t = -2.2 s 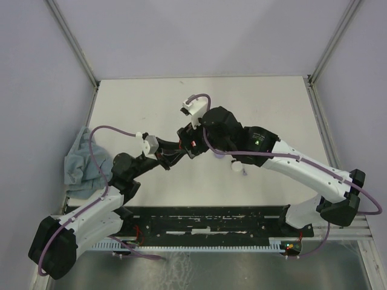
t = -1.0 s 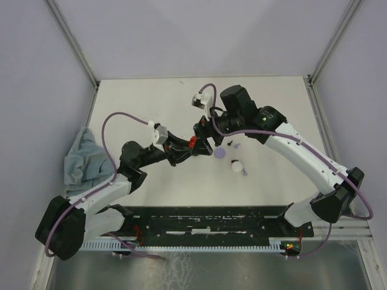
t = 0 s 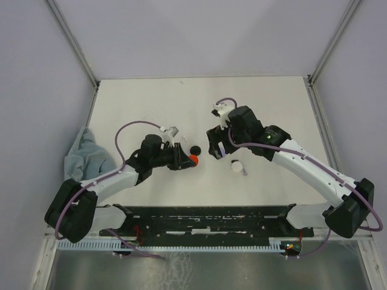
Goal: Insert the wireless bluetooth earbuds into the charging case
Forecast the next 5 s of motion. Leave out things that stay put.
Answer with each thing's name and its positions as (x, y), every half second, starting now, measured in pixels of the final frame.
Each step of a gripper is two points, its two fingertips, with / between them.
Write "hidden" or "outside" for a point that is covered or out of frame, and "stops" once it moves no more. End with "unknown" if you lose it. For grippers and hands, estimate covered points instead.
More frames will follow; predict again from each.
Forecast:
red round charging case: (193, 160) (193, 174) (191, 177) stops
robot's left gripper: (193, 164)/(195, 164) (193, 180)/(195, 178) (188, 180)/(196, 176) (169, 175)/(184, 171) (151, 152)/(170, 149) (147, 152)/(166, 149) (161, 152)/(176, 151) (182, 153)/(193, 153) (194, 152)/(201, 153) (201, 155)/(204, 156) (202, 154)/(204, 155)
robot's right gripper: (210, 151)/(225, 141) (214, 154)/(229, 147) (217, 156)/(234, 149) (227, 161)/(243, 155) (230, 167)/(245, 162) (230, 168)/(243, 165) (232, 168)/(243, 165) (218, 159)/(227, 152) (206, 162)/(211, 150) (201, 161)/(203, 148) (199, 161)/(202, 142)

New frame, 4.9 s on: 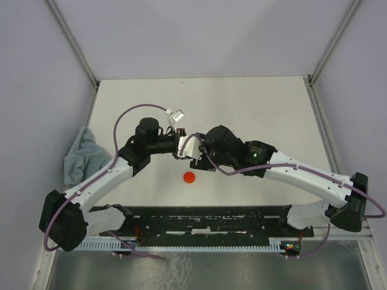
robot's left gripper: (203, 154)/(204, 155) (197, 148)/(199, 150) (193, 152)/(194, 156) (194, 156)/(195, 161) (195, 158)/(195, 163) (193, 153)/(195, 164) (192, 152)/(194, 162) (193, 149)/(195, 158) (194, 151)/(195, 156) (193, 154)/(194, 159) (192, 159)/(193, 165)
robot's right gripper: (200, 160)/(202, 144) (202, 157)/(210, 137) (200, 160)/(206, 143) (197, 161)/(200, 147) (196, 160)/(196, 155) (196, 158)/(196, 154) (194, 153)/(195, 149) (193, 152)/(194, 148) (192, 151)/(193, 148) (193, 153)/(195, 146) (195, 151)/(199, 143)

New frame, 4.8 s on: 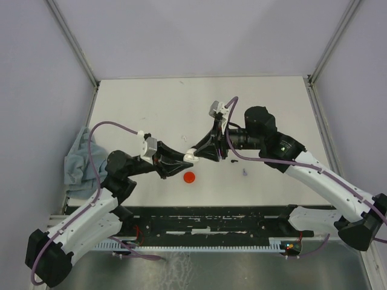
white round charging case: (191, 156) (191, 157) (185, 151) (180, 147) stops
robot's left gripper: (193, 158)/(193, 163) (191, 159)/(192, 164) (183, 153)/(186, 157) (180, 151)/(183, 155) (179, 151)/(182, 154) (179, 152)/(182, 155) (180, 153)/(183, 156) (180, 153)/(183, 156) (181, 153)/(184, 156) (181, 154)/(184, 157) (182, 151)/(184, 154)
robot's right gripper: (195, 152)/(197, 145) (195, 149)/(201, 138) (212, 130)/(223, 124) (222, 118)/(234, 117) (221, 124)/(232, 124) (225, 129)/(235, 129) (227, 138)/(235, 138) (230, 131)/(235, 130) (230, 135)/(234, 133) stops

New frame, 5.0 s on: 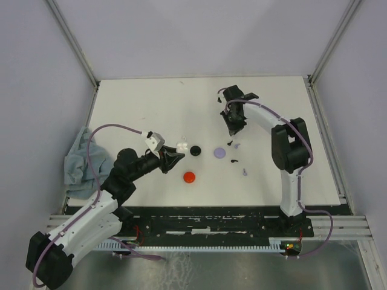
white round charging case: (182, 147) (183, 146) (184, 142) (183, 140) (182, 139) (181, 138) (180, 137) (179, 135) (178, 136) (178, 138) (179, 142)
white earbud: hidden hidden hidden (187, 133) (184, 136) (183, 137) (182, 136) (181, 135) (180, 136) (181, 139) (182, 142)
robot's left gripper: (182, 151)/(184, 154) (182, 148)/(185, 152) (184, 143)/(186, 148) (184, 141)/(187, 145) (184, 140)/(186, 145) (183, 139)/(186, 144) (182, 138)/(185, 142) (181, 136)/(184, 140) (180, 137)/(183, 141) (181, 140)/(183, 145) (180, 143)/(183, 147)
robot's right gripper: (232, 134)/(233, 133) (222, 123)/(224, 122) (208, 125)/(209, 123) (191, 131)/(192, 129) (184, 132)/(185, 131) (183, 136)/(184, 134) (181, 136)/(182, 134) (179, 140)/(182, 135) (185, 138)/(191, 130) (188, 139)/(195, 130) (193, 140)/(203, 132)

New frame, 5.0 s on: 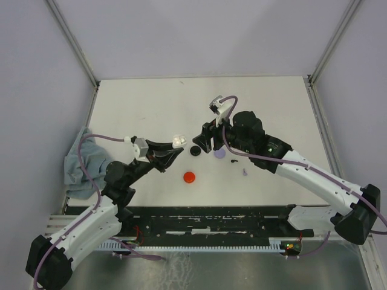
white round charging case: (179, 141) (181, 143) (182, 144) (183, 144) (183, 144) (184, 144) (186, 146) (187, 147) (187, 148) (188, 150) (189, 151)
white earbud: (181, 142) (183, 144) (184, 145) (184, 145) (184, 145) (186, 145) (187, 146) (188, 147) (188, 148) (189, 149) hidden
robot's left gripper: (180, 143)/(183, 147) (181, 145)/(183, 149) (183, 144)/(186, 149) (184, 145)/(187, 149) (184, 144)/(187, 148) (184, 144)/(187, 149) (186, 147)/(188, 151) (187, 147)/(189, 152) (188, 147)/(190, 152) (189, 151)/(191, 155) (190, 152)/(192, 157)
robot's right gripper: (193, 140)/(203, 131) (188, 133)/(195, 128) (187, 142)/(193, 141) (186, 144)/(190, 143) (188, 142)/(188, 142) (193, 137)/(194, 137) (192, 141)/(192, 141) (191, 143)/(192, 142) (190, 145)/(191, 144) (190, 148)/(190, 148) (188, 155)/(190, 148)

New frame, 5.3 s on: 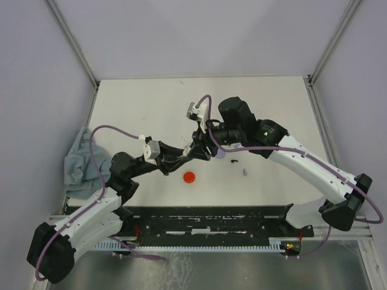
white round charging case: (189, 151) (189, 149) (189, 148) (186, 145) (169, 136) (158, 138) (159, 139) (160, 140) (164, 140) (168, 140) (170, 142)
white earbud: hidden hidden hidden hidden (170, 137) (160, 139) (161, 140) (162, 140) (165, 140) (169, 141) (172, 142)
white earbud: (184, 138) (184, 138) (184, 138) (184, 138) (184, 138) hidden hidden hidden hidden hidden (212, 167)
robot's left gripper: (191, 152)/(192, 156) (193, 150)/(194, 155) (193, 152)/(194, 156) (188, 145)/(190, 148) (166, 141)/(170, 142) (159, 142)/(163, 143) (160, 143)/(164, 145) (161, 144)/(165, 145) (165, 143)/(168, 145) (168, 144)/(171, 146) (170, 145)/(174, 148)
robot's right gripper: (187, 156)/(190, 148) (185, 156)/(187, 149) (182, 153)/(185, 142) (186, 137)/(193, 128) (189, 139)/(197, 132) (183, 141)/(189, 137) (180, 138)/(185, 135) (183, 137)/(185, 136) (189, 135)/(191, 134) (207, 154)/(209, 153) (210, 163)/(212, 163)

